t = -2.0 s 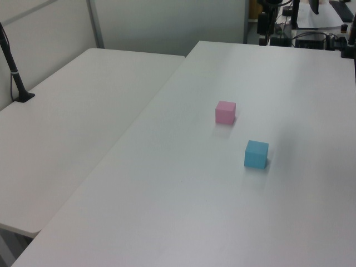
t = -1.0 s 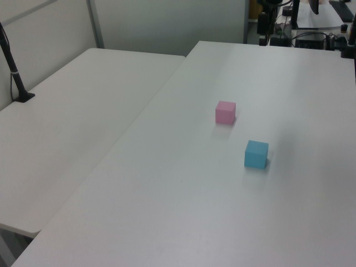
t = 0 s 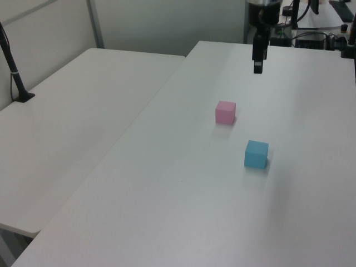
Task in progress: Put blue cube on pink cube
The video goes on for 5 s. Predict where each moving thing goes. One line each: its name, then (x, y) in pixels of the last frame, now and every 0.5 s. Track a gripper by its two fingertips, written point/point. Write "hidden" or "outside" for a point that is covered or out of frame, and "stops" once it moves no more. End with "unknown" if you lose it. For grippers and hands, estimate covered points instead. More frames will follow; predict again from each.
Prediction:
blue cube: (256, 155) (256, 155) (256, 155) (256, 155) (256, 153) (256, 154) (255, 155) (255, 155) (255, 156) (256, 151) (259, 133)
gripper: (262, 61)/(258, 73) (266, 77)/(263, 91) (265, 112)/(261, 127) (264, 136)/(261, 152) (260, 144)/(257, 161) (258, 141)/(254, 157) (258, 140)/(252, 156) (258, 142)/(253, 158) (259, 150)/(255, 162) (257, 150)/(254, 161) (262, 129)/(260, 139)

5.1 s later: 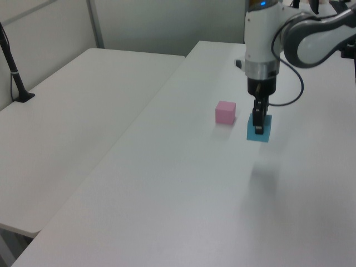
blue cube: (259, 127) (255, 112) (240, 85) (227, 80) (227, 83) (229, 91) (225, 99) stops
gripper: (262, 123)/(259, 134) (259, 109)/(255, 119) (243, 81)/(238, 88) (231, 76)/(225, 83) (231, 79)/(227, 86) (232, 88)/(228, 95) (228, 95)/(224, 103) (228, 96)/(223, 104) (230, 86)/(224, 98) (242, 61)/(235, 71) (264, 35)/(255, 45)

